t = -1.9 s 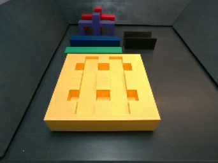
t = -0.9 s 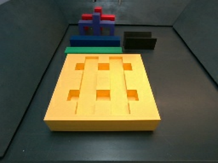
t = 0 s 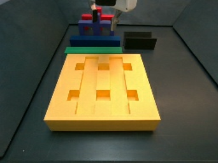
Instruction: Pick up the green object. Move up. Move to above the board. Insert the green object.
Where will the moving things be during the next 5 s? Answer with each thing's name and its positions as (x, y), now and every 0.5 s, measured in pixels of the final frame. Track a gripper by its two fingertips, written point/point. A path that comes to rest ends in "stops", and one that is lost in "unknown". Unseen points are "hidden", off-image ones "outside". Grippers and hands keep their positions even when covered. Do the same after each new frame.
green rectangular bar: (94, 53) (94, 53) (94, 53) (94, 53) (94, 53) (94, 52) (95, 50) (94, 49) (94, 43) (93, 36) hidden
robot gripper: (95, 22)/(113, 31) (94, 28)/(105, 40) (101, 36)/(101, 50) (98, 39)/(97, 54) (95, 42)/(94, 57) (93, 47)/(93, 57) (94, 48)/(94, 55) (94, 47)/(93, 54) (93, 42)/(93, 48) (93, 35)/(92, 40) outside

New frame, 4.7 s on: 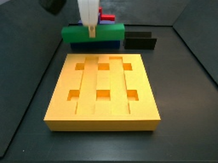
green rectangular bar: (93, 33) hidden hidden hidden hidden hidden hidden (97, 9) (94, 31) (81, 57) (88, 67)
robot gripper: (93, 32)/(92, 37) outside outside outside outside outside outside outside (80, 29)/(107, 28) (71, 56)/(93, 56) (78, 69)/(98, 69)

